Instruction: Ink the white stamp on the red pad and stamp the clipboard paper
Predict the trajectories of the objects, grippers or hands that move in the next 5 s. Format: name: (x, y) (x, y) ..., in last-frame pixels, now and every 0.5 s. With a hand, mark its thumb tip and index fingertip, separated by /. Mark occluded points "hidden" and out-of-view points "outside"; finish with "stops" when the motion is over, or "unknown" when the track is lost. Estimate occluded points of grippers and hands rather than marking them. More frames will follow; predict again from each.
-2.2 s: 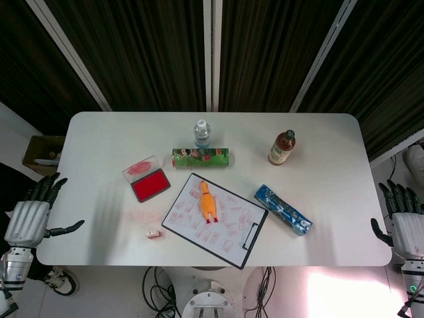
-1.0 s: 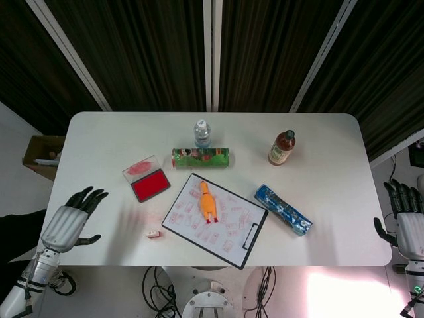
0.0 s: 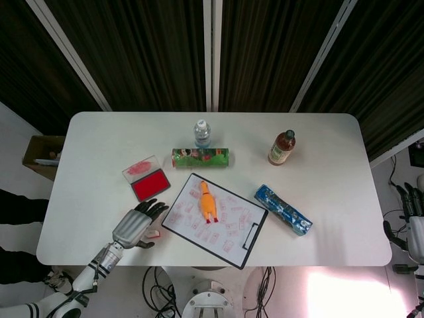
left robot hand: (154, 243)/(169, 207) (155, 240)/(168, 204) (151, 236)/(162, 201) (149, 235)/(160, 203) (148, 233)/(158, 216) (148, 235)/(156, 221) (148, 236)/(154, 226) (148, 237)/(153, 229) (149, 237)/(153, 230) stops
right robot hand: (386, 221)/(397, 185) (383, 221)/(394, 185) (382, 221)/(393, 185) (381, 221)/(391, 185) (380, 221)/(390, 185) (378, 221)/(388, 185) (378, 222)/(386, 187) stops

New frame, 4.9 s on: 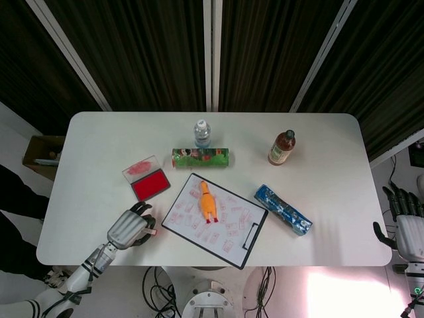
small white stamp: (149, 231) (149, 229) (145, 216) (137, 197) (147, 184) (150, 182) (150, 183) (154, 184) (166, 199) (183, 227) (185, 228)
left robot hand: (150, 234)/(151, 229) (150, 233)/(151, 226) (147, 219)/(146, 213) (139, 200)/(136, 193) (149, 187)/(146, 180) (152, 185)/(150, 178) (153, 185)/(149, 178) (156, 187)/(153, 179) (168, 202)/(165, 195) (183, 230)/(183, 223) (186, 231)/(187, 224)
right robot hand: (375, 222)/(383, 187) (375, 222)/(383, 186) (377, 222)/(385, 187) (379, 223)/(388, 187) (381, 223)/(390, 187) (384, 223)/(394, 187) (384, 223)/(393, 187) (382, 222)/(392, 187) stops

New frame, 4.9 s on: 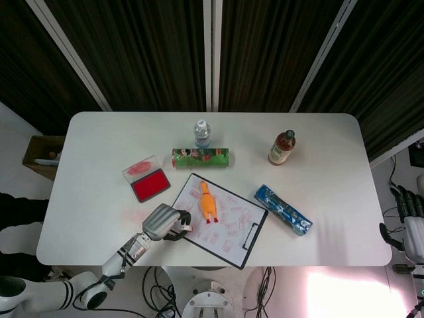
small white stamp: (185, 228) (185, 228) (183, 228) (182, 229) (183, 229) (183, 229) (185, 225) (161, 215) (130, 208) (128, 211) (128, 213)
left robot hand: (186, 231)/(187, 224) (185, 231)/(187, 225) (183, 231)/(185, 225) (182, 232)/(185, 225) (183, 232)/(186, 225) (183, 232)/(186, 226) (184, 229)/(187, 222) (161, 218)/(162, 211) (129, 211)/(128, 204) (129, 214)/(127, 207) (129, 216)/(128, 209)
right robot hand: (382, 224)/(391, 188) (378, 223)/(387, 188) (378, 223)/(387, 188) (377, 223)/(385, 188) (376, 224)/(384, 189) (376, 225)/(383, 190) (377, 224)/(385, 189) (376, 224)/(384, 189) (372, 223)/(379, 188) (376, 223)/(384, 188) (378, 224)/(387, 188)

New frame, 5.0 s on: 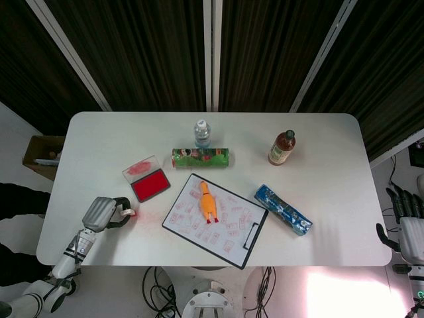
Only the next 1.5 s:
left robot hand: (129, 216)/(128, 209) (129, 221)/(130, 206) (125, 223)/(124, 197) (80, 211)/(71, 178)

